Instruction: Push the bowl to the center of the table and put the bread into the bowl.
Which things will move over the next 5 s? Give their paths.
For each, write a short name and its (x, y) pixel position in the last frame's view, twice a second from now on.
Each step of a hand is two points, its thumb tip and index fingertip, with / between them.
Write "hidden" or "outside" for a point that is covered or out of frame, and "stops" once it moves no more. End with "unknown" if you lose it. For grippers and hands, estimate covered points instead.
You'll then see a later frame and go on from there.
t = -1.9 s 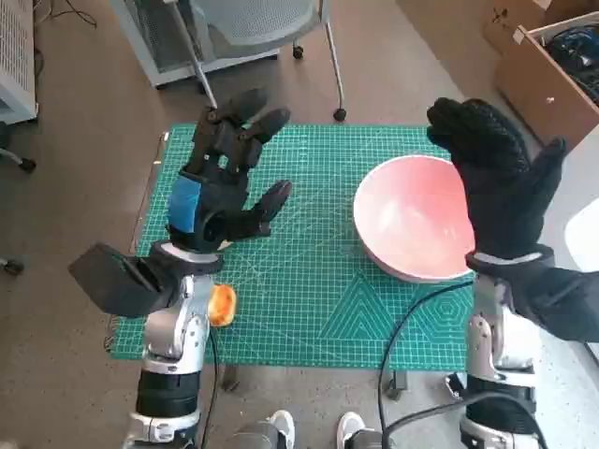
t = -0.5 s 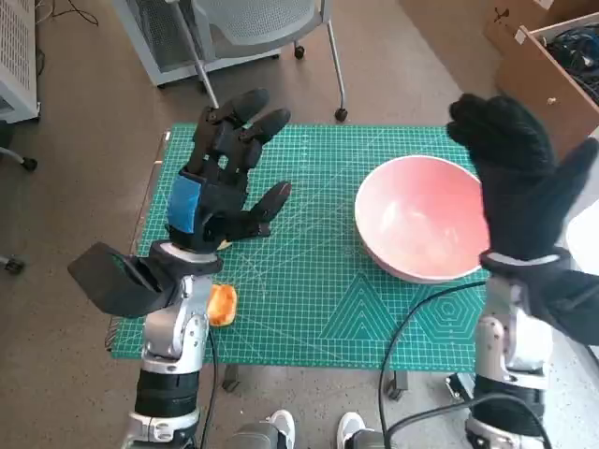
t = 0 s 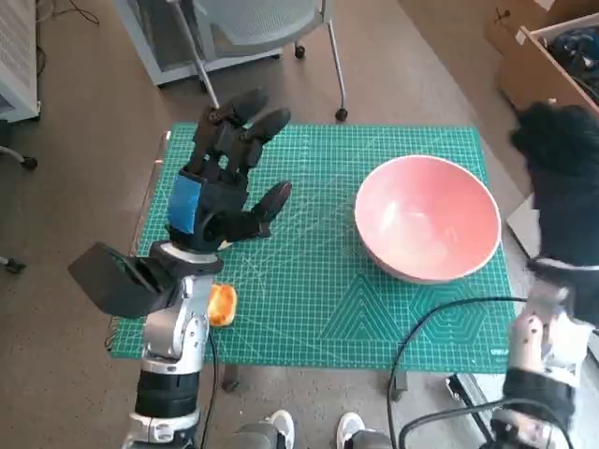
pink bowl: (426, 219) (426, 219) (426, 219) (394, 221) (361, 225) (337, 227) (331, 227) stops
left robot hand: (288, 184)/(287, 113) (288, 184)/(286, 113) (287, 184)/(285, 113) (285, 186)/(282, 115) (274, 186)/(270, 115) (268, 186)/(264, 117) (265, 188)/(260, 119) (258, 185)/(252, 117) (235, 203)/(227, 116) (198, 256)/(210, 162) (180, 320)/(220, 227)
right robot hand: (597, 148)/(571, 110) (596, 161)/(558, 132) (593, 174)/(545, 153) (532, 167)/(487, 153) (482, 155)/(439, 148) (456, 142)/(411, 137) (471, 122)/(422, 113) (522, 111)/(458, 82) (534, 125)/(458, 84) (523, 124)/(448, 84) (517, 115)/(443, 77)

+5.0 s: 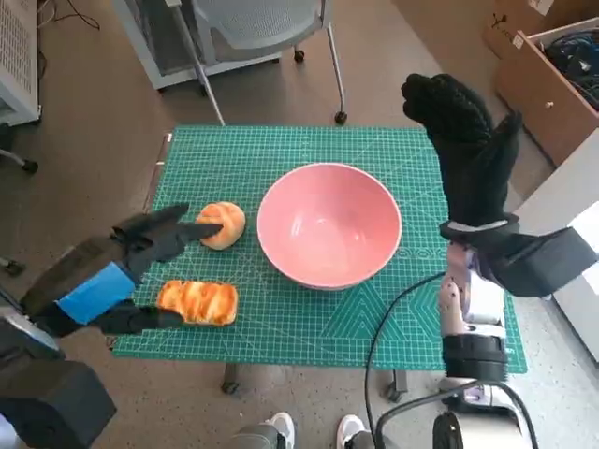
long bread loaf: (197, 304) (197, 304) (197, 304) (197, 304) (197, 304) (202, 277) (207, 251) (240, 215) (308, 203) (326, 200) (331, 224)
left robot hand: (180, 320)/(220, 227) (182, 342)/(226, 256) (188, 352)/(229, 276) (191, 340)/(227, 271) (195, 329)/(227, 277) (199, 302)/(234, 250) (203, 275)/(240, 223) (233, 240)/(271, 186) (296, 227)/(340, 179) (313, 223)/(358, 181) (313, 226)/(356, 167)
right robot hand: (517, 115)/(443, 77) (514, 107)/(439, 71) (513, 109)/(438, 74) (514, 110)/(440, 75) (518, 110)/(443, 73) (519, 112)/(442, 75) (519, 113)/(442, 77) (520, 115)/(443, 78) (526, 122)/(450, 85) (542, 130)/(466, 89) (552, 133)/(475, 89)

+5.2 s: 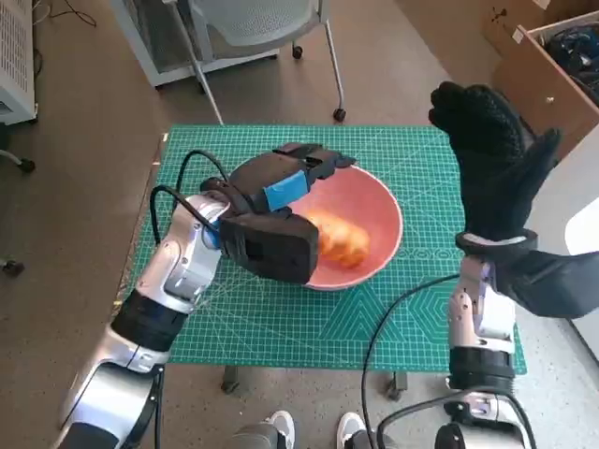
long bread loaf: (332, 237) (318, 253) (328, 238) (333, 229) (330, 238) stops
round bread bun: hidden hidden (219, 225) (219, 225) (219, 225) (219, 225) (222, 223) (225, 220) (229, 218) (253, 199) (277, 181)
left robot hand: (312, 227)/(355, 161) (304, 225)/(341, 143) (238, 196)/(256, 99) (202, 200)/(207, 110) (200, 225)/(211, 145) (202, 248)/(217, 181) (213, 245)/(231, 187) (222, 242)/(244, 193) (225, 238)/(249, 197) (247, 223)/(276, 174) (269, 208)/(303, 151)
right robot hand: (556, 133)/(477, 88) (541, 133)/(465, 90) (538, 134)/(462, 93) (531, 131)/(456, 94) (533, 125)/(456, 89) (537, 123)/(461, 87) (540, 123)/(463, 86) (542, 124)/(465, 86) (541, 127)/(464, 89) (538, 131)/(462, 91) (535, 134)/(460, 93)

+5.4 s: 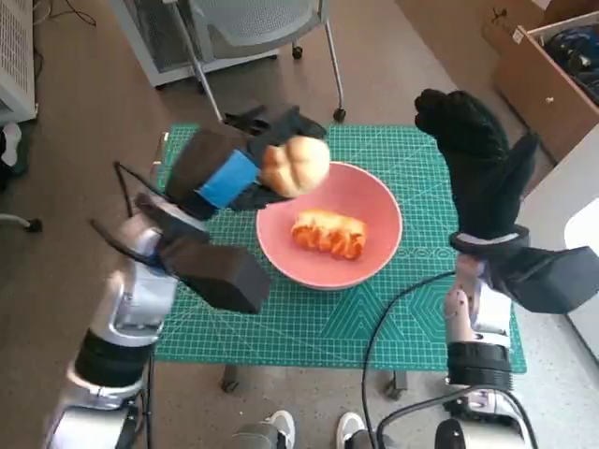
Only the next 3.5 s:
round bread bun: (296, 166) (314, 174) (333, 183) (352, 192) (338, 189) (340, 206) stops
left robot hand: (287, 196)/(325, 132) (300, 207)/(333, 130) (314, 217)/(341, 129) (327, 227)/(349, 127) (307, 200)/(310, 87) (263, 159)/(247, 65) (257, 161)/(246, 63) (254, 162)/(245, 62)
right robot hand: (533, 137)/(459, 94) (537, 138)/(461, 95) (541, 138)/(464, 95) (546, 139)/(467, 95) (549, 136)/(470, 94) (562, 129)/(475, 84) (568, 123)/(479, 77) (572, 120)/(482, 73)

